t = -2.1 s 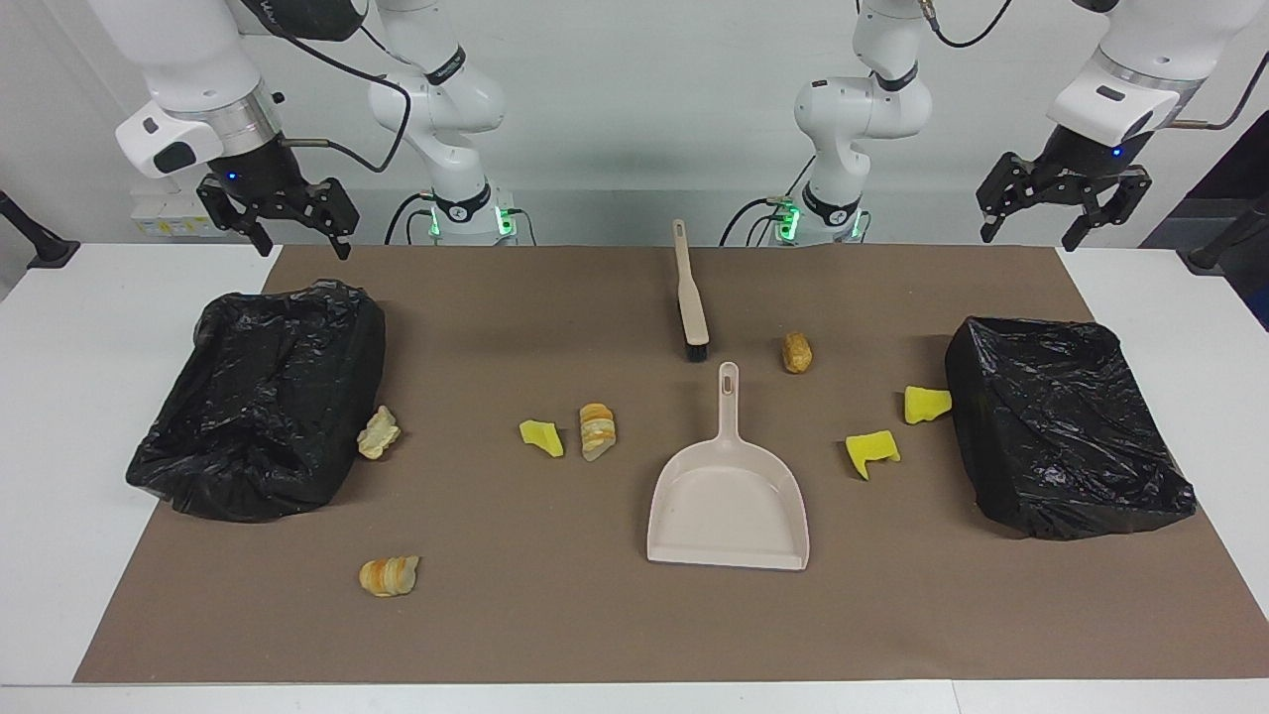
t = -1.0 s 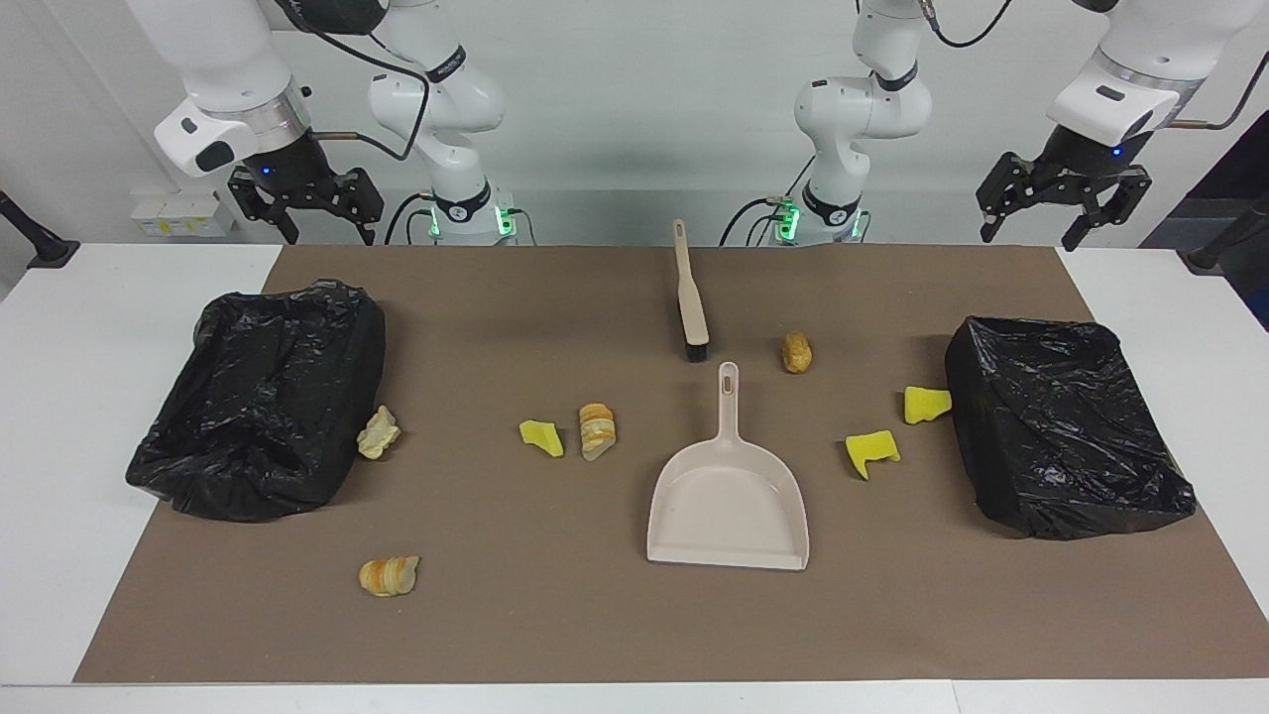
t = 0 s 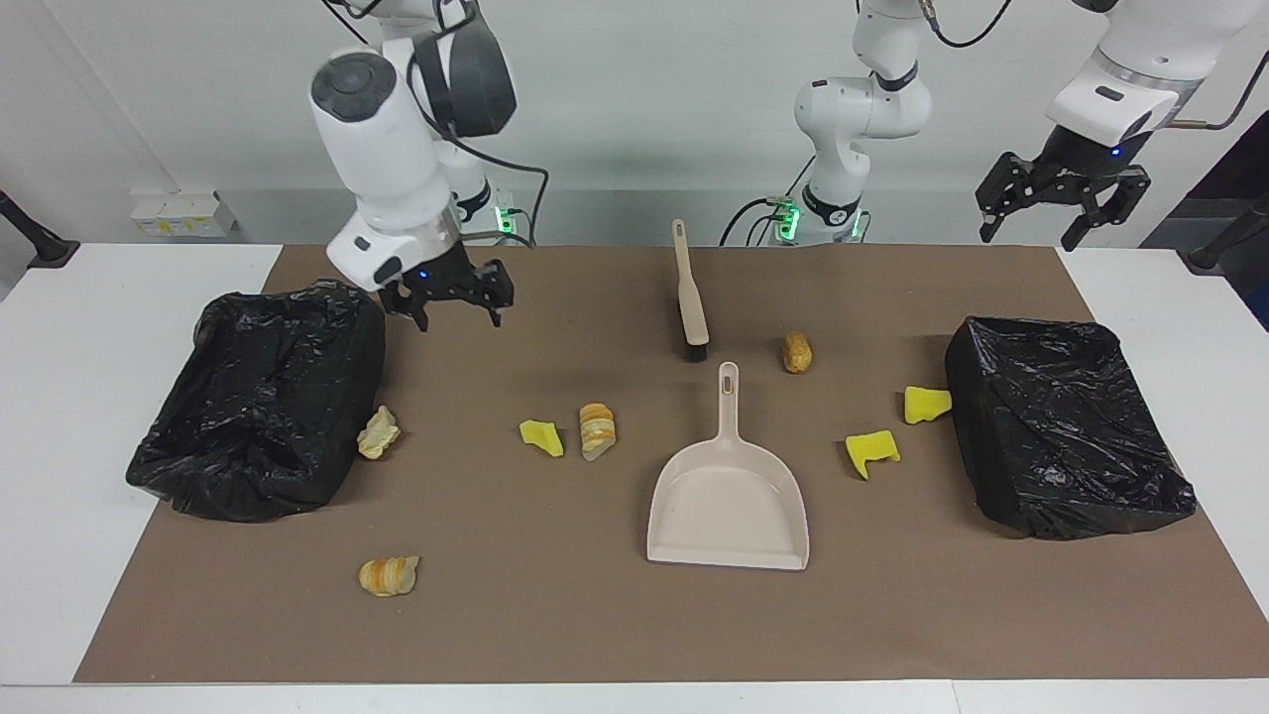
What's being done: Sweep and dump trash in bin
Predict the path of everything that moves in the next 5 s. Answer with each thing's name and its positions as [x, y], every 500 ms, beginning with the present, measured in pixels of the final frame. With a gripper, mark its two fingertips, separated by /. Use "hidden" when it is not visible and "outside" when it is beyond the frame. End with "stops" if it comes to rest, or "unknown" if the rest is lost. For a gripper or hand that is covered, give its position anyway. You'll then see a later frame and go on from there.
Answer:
beige dustpan: [728, 494] [728, 494] [728, 494] [728, 494] [722, 495] [709, 497] [671, 494] [617, 502] [598, 493] [595, 474] [595, 472]
robot's left gripper: [991, 236]/[1067, 243] [985, 235]/[1061, 242] [977, 236]/[1052, 243] [969, 235]/[1044, 242] [957, 233]/[1030, 240] [944, 235]/[1016, 242] [822, 259]/[886, 264] [723, 268]/[778, 270] [678, 257]/[726, 259] [658, 258]/[701, 258] [673, 264]/[686, 264]
robot's right gripper: [424, 325]/[491, 321] [532, 372]/[593, 378] [642, 404]/[697, 418] [715, 399]/[771, 409] [711, 408]/[759, 416] [716, 415]/[736, 418] [653, 402]/[675, 402] [568, 416]/[589, 409] [508, 431]/[527, 420] [522, 414]/[538, 400] [522, 413]/[538, 399]

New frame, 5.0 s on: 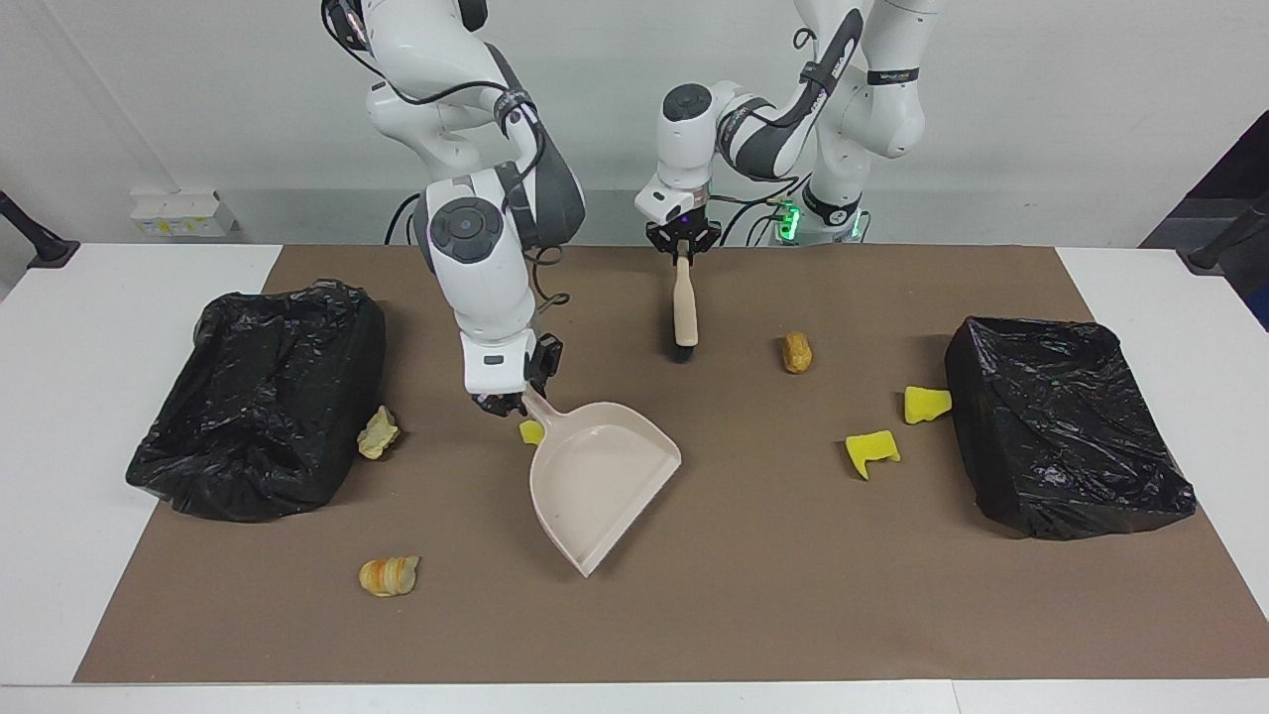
beige dustpan: [595, 472] [608, 457] [664, 412] [667, 388] [662, 379] stops
beige hand brush: [684, 301] [744, 325] [850, 352] [912, 362] [926, 366] [870, 369] [782, 364] [728, 347] [735, 332] [777, 319] [827, 322]
yellow sponge chunk: [926, 405] [926, 405] [926, 405] [926, 405] [921, 405] [872, 405] [773, 401] [710, 386] [719, 385] [747, 390] [748, 391]
robot's left gripper: [673, 264]/[686, 264] [718, 280]/[732, 278] [825, 309]/[840, 304] [881, 321]/[895, 315] [894, 321]/[908, 314] [841, 323]/[855, 319] [769, 321]/[783, 320] [701, 296]/[715, 297] [714, 280]/[728, 280] [756, 267]/[769, 266] [806, 269]/[818, 264]
robot's right gripper: [522, 413]/[538, 399] [523, 411]/[536, 395] [600, 378]/[607, 361] [594, 376]/[596, 360] [586, 379]/[586, 363] [584, 380]/[584, 364] stops

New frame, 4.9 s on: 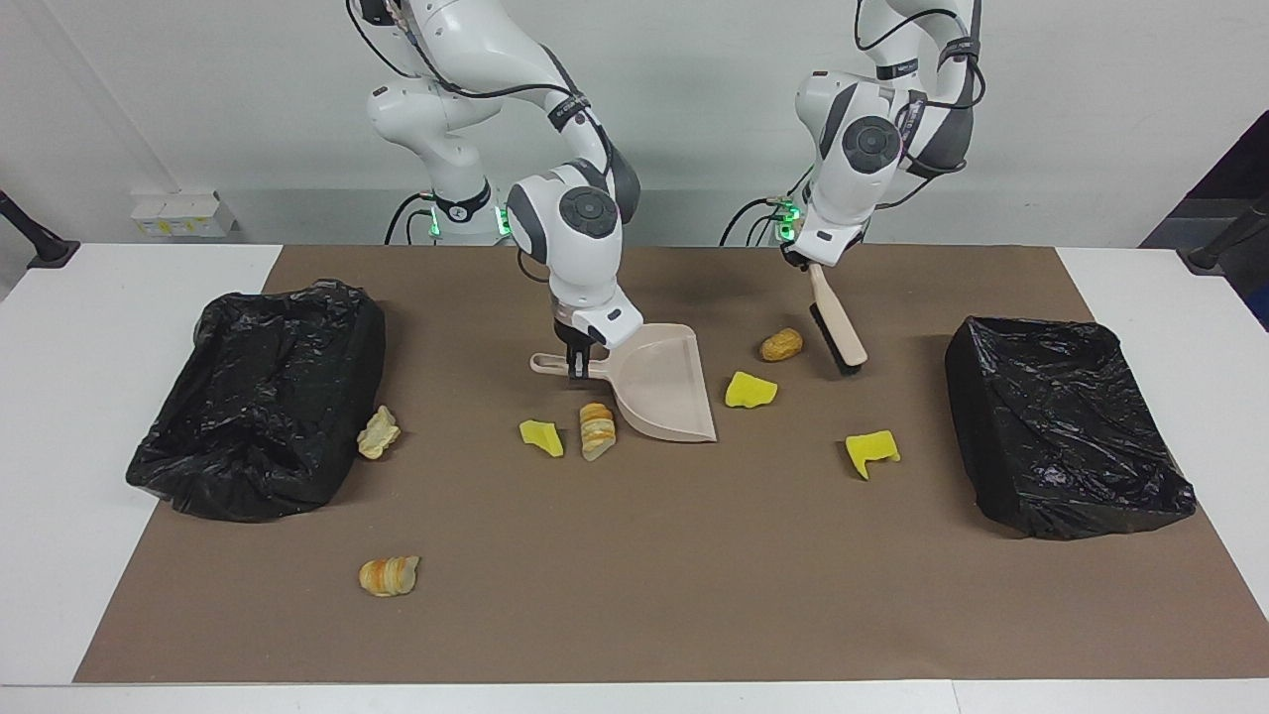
beige hand brush: [833, 317] [801, 344] [769, 371] [710, 354] [721, 358] [846, 402] [910, 418] [843, 413] [742, 381] [698, 356] [695, 343]
brown oval bread roll: [781, 345] [757, 352] [733, 359] [679, 348] [657, 345] stops
yellow sponge chunk: [749, 391] [741, 392] [732, 393] [680, 393] [663, 393] stops
notched yellow and green sponge piece: [870, 452] [870, 452] [870, 452] [870, 452] [870, 452] [870, 452] [863, 450] [807, 436] [724, 418] [708, 407] [704, 407]
robot's left gripper: [801, 268]/[814, 264] [782, 294]/[794, 288] [746, 330]/[759, 328] [692, 308]/[706, 309] [695, 307]/[709, 307] [834, 344]/[849, 344] [900, 362]/[916, 362] [835, 359]/[850, 361] [738, 332]/[753, 335] [694, 308]/[708, 310] [689, 291]/[703, 293]

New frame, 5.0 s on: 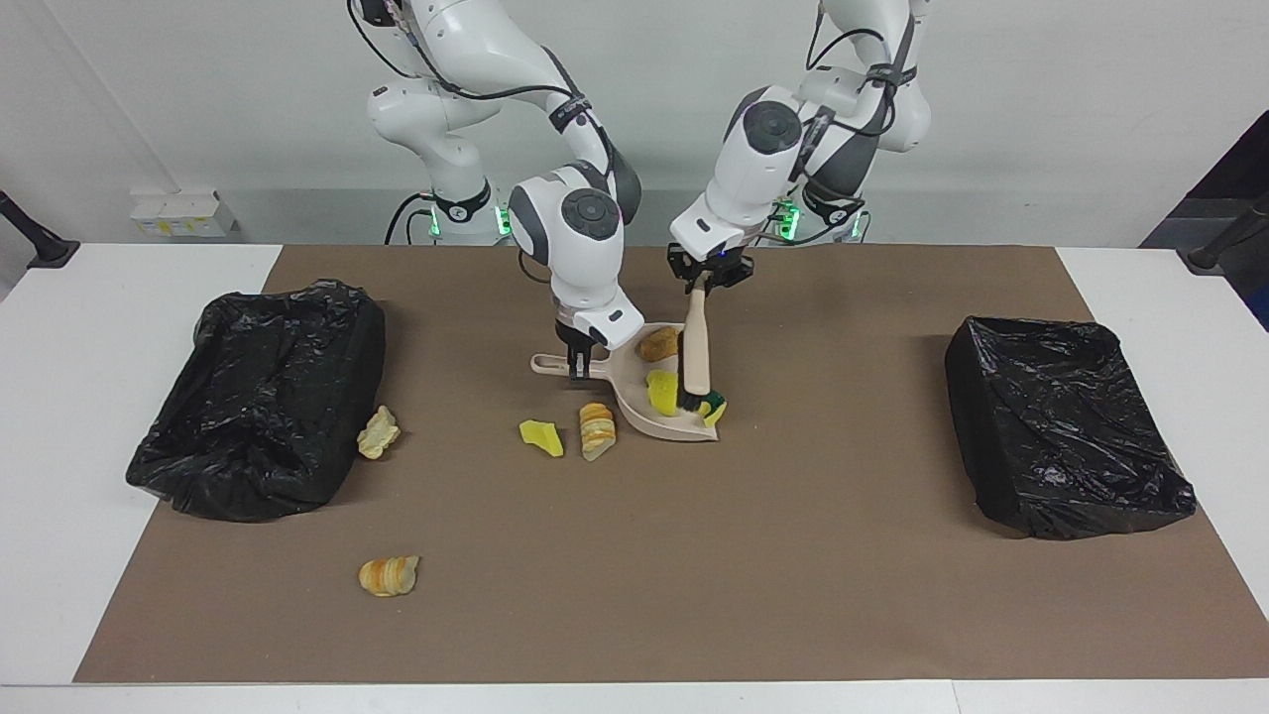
beige dustpan: [652, 379] [649, 380] [650, 384] [628, 382] [591, 372] [538, 349] [430, 342] [337, 347] [248, 343] [182, 323] [181, 324]
beige hand brush: [694, 343] [746, 338] [757, 337] [746, 333] [693, 299] [668, 276] [661, 277] stops
brown oval bread roll: [660, 345] [657, 347] [659, 349] [642, 344] [607, 330] [558, 303] [454, 298] [362, 307] [279, 304] [229, 293] [232, 299]
yellow sponge chunk: [664, 393] [661, 394] [662, 396] [642, 396] [603, 386] [550, 365] [436, 360] [343, 365] [254, 359] [194, 339] [211, 349]
notched yellow and green sponge piece: [704, 407] [701, 405] [702, 408] [686, 406] [648, 396] [597, 373] [482, 371] [386, 384] [301, 379] [272, 372] [274, 372]
robot's left gripper: [687, 292]/[702, 294] [735, 281]/[750, 281] [738, 286]/[753, 285] [728, 283]/[742, 283] [674, 256]/[688, 255] [654, 237]/[667, 236] [647, 246]/[660, 244] [633, 251]/[677, 248] [707, 267]/[765, 272] [856, 234]/[929, 244] [965, 199]/[1046, 207]
robot's right gripper: [576, 384]/[576, 368] [571, 386]/[571, 370] [572, 385]/[573, 369] [546, 391]/[547, 374] [503, 384]/[505, 365] [442, 359]/[445, 340] [330, 345]/[337, 325] [242, 336]/[252, 317] [142, 322]/[153, 303] [65, 287]/[78, 268] [60, 286]/[72, 267]

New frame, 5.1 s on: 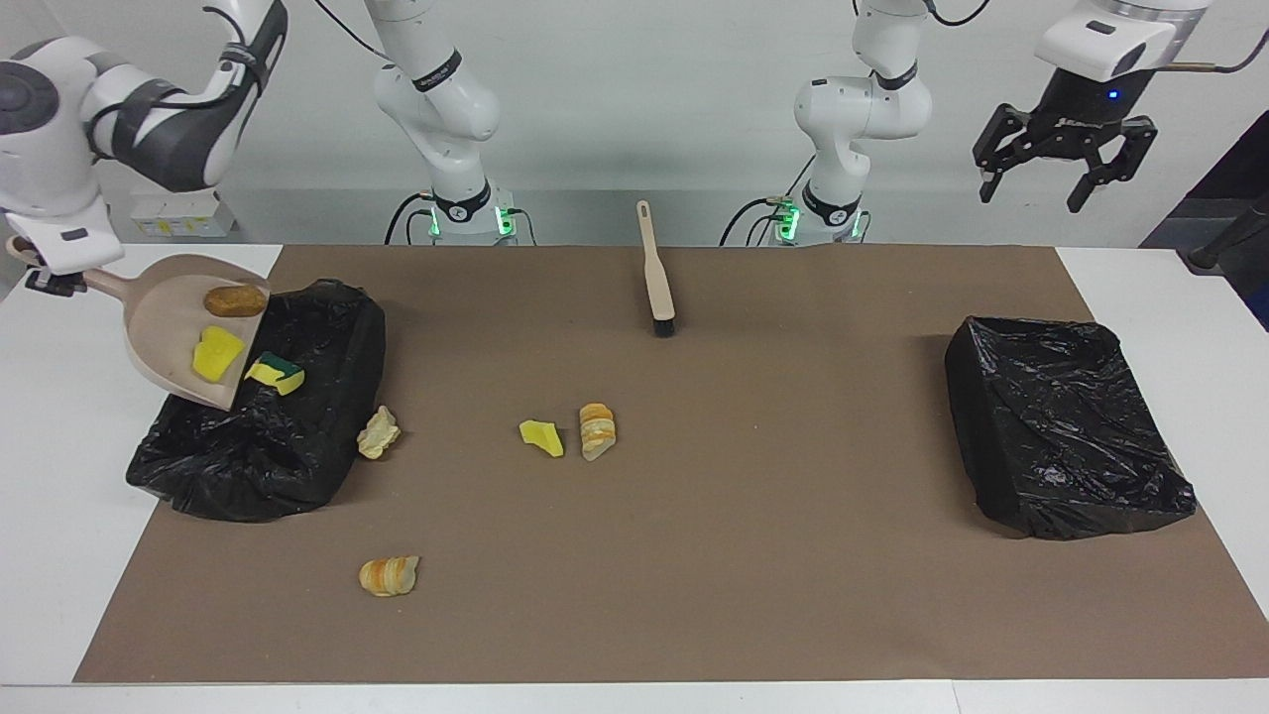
beige dustpan: [182, 325] [180, 287] [177, 264] [267, 287] [385, 320] [473, 360] [565, 414] [642, 452] [691, 468] [702, 472] [702, 472]
brown oval bread roll: [234, 301] [286, 343] [286, 343] hidden [286, 343] stops
robot's right gripper: [75, 288]/[86, 269] [72, 249]/[84, 229] [63, 206]/[76, 187] [163, 246]/[174, 227] [284, 271]/[299, 255] [401, 288]/[419, 275] [513, 340]/[533, 332] [620, 373]/[641, 370] [681, 394]/[700, 392] [661, 389]/[714, 385] [623, 344]/[682, 339]

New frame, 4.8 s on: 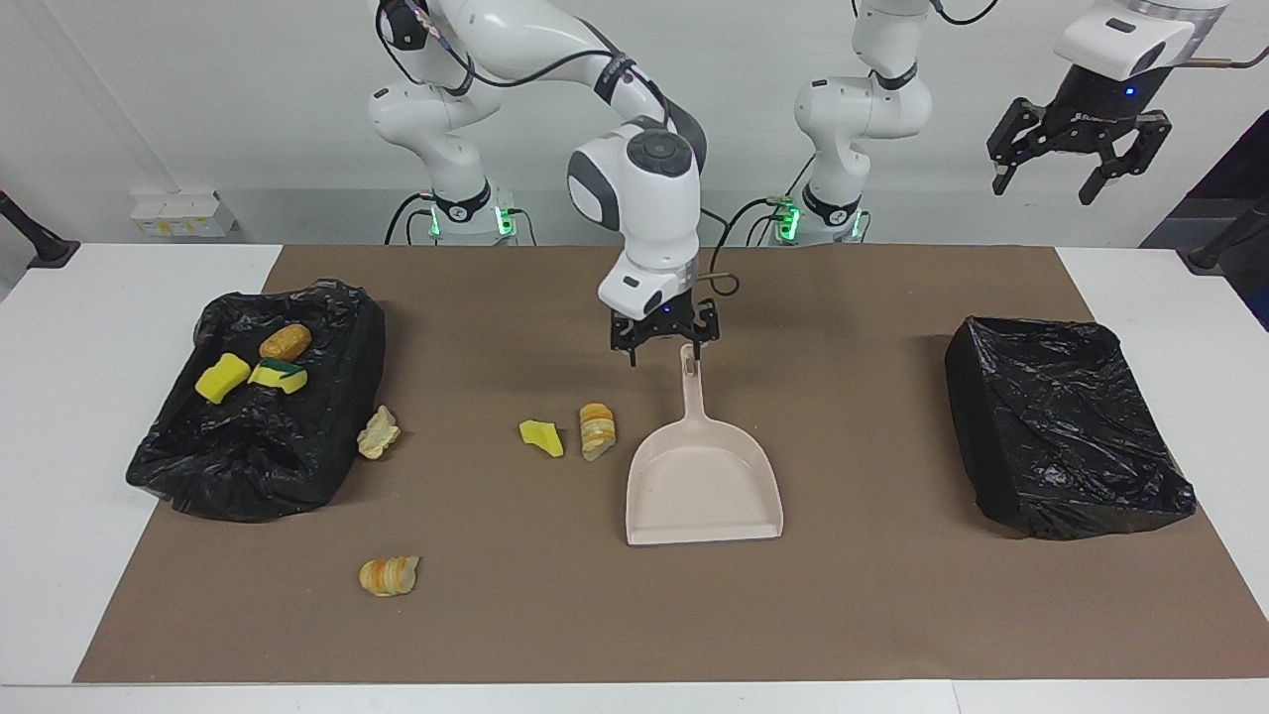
beige dustpan: [702, 472] [702, 472] [702, 472] [702, 472] [702, 472] [702, 472] [702, 472] [706, 476] [717, 484] [737, 460] [723, 432]
beige hand brush: hidden [656, 276] [656, 276] [656, 276] [656, 276] [656, 276] [645, 287] [603, 309] [527, 339] [430, 373] [393, 393]
robot's left gripper: [1003, 189]/[1084, 197] [1003, 189]/[1084, 197] [999, 188]/[1080, 196] [851, 231]/[925, 243] [709, 332]/[769, 341] [668, 376]/[720, 380] [675, 393]/[723, 396] [689, 404]/[708, 405] [733, 416]/[752, 419] [791, 396]/[807, 407] [786, 385]/[795, 401]
robot's right gripper: [635, 364]/[693, 358] [606, 309]/[665, 305] [604, 274]/[657, 268] [619, 242]/[667, 235] [629, 235]/[664, 231] [635, 241]/[657, 240] [641, 250]/[653, 250] [615, 256]/[629, 258] [543, 291]/[557, 295] [443, 322]/[458, 327] [395, 329]/[410, 334]

